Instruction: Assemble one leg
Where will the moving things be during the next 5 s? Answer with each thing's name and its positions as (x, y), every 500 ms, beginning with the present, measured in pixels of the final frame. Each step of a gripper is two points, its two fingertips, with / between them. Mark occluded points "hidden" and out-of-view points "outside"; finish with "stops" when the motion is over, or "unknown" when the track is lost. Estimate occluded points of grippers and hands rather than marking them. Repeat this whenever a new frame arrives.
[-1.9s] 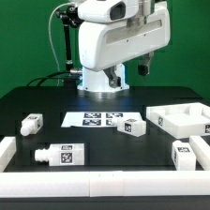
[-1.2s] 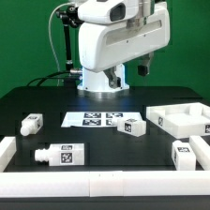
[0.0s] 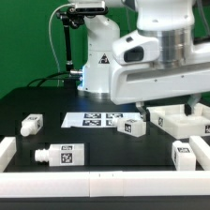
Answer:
white table leg with marker tags: (183, 156) (183, 156) (183, 156) (183, 156) (183, 156) (182, 156) (180, 156) (175, 155) (140, 134) (126, 121) (94, 117)
gripper: (150, 119)/(185, 114) (160, 126)/(194, 121) (164, 142)/(200, 138) (163, 144)/(199, 140) (161, 153)/(198, 150) (158, 157)/(194, 152) (154, 160)/(190, 156) (162, 159)/(183, 157) (131, 137)/(146, 135) (118, 122)/(133, 120) (85, 116)/(99, 114)

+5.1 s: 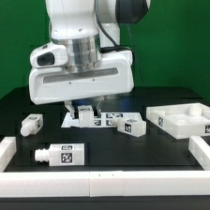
white table leg with marker tags: (86, 116) (83, 126) (82, 129) (81, 130) stops
white square tabletop: (186, 119) (186, 119) (186, 119) (186, 119) (186, 119) (186, 119) (186, 119) (186, 119) (187, 119) (185, 114) (172, 87)
gripper: (79, 117)/(93, 115) (77, 125)/(91, 124) (72, 132)/(85, 130) (67, 120)/(95, 117) (119, 106)/(148, 104) (125, 108)/(153, 105) (150, 116)/(176, 114) (154, 120)/(179, 118) (162, 123)/(177, 121) (159, 113)/(161, 113) (134, 86)/(136, 86)

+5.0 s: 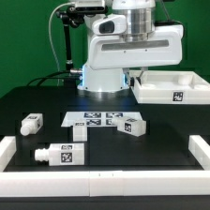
white square tabletop: (172, 87) (164, 91) (160, 102) (158, 118) (157, 133) (156, 142) (159, 155) (160, 157) stops
gripper: (134, 86)/(136, 86) (130, 88)/(132, 88) (110, 102)/(113, 102) (110, 105)/(112, 105) (109, 128)/(112, 128) (109, 131)/(111, 131) (110, 154)/(113, 154) (110, 158)/(113, 158) (109, 158)/(114, 158) (92, 123)/(126, 122) (81, 126)/(115, 126)

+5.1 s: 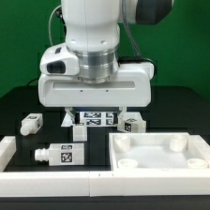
white table leg with marker tags: (80, 131) (80, 131) (80, 131) (80, 131) (80, 131) (81, 131) (91, 122) (120, 99) (139, 93) (157, 95) (173, 108)
gripper: (79, 123)/(112, 123) (70, 118)/(102, 119) (59, 118)/(90, 118) (62, 122)/(92, 122) (63, 125)/(93, 125) (70, 127)/(94, 128) (85, 118)/(98, 118) (115, 88)/(129, 89) (137, 88)/(152, 89) (145, 90)/(161, 90) (168, 107)/(184, 107)

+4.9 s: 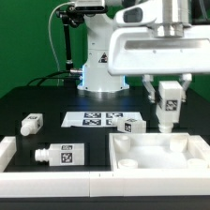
white table leg with marker tags: (169, 106) (184, 116) (191, 125) (196, 132) (199, 133) (201, 139) (200, 142) stops
gripper: (161, 103)/(178, 103) (169, 110)/(185, 110) (182, 124)/(199, 123) (186, 127)/(203, 127) (190, 129)/(206, 128) (191, 135)/(208, 135) (190, 138)/(206, 138) (189, 138)/(207, 138) (181, 125)/outside (181, 132)/outside (189, 132)/outside

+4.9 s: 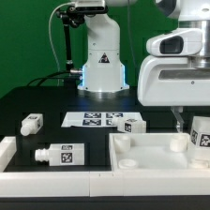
gripper: (185, 132)/outside (192, 132)/outside (193, 131)/(206, 135) (192, 131)/(206, 136) (182, 130)/outside (184, 134)/outside (193, 133)/outside (192, 133)/(204, 138) (191, 132)/(204, 137) (182, 133)/outside (184, 137)/outside

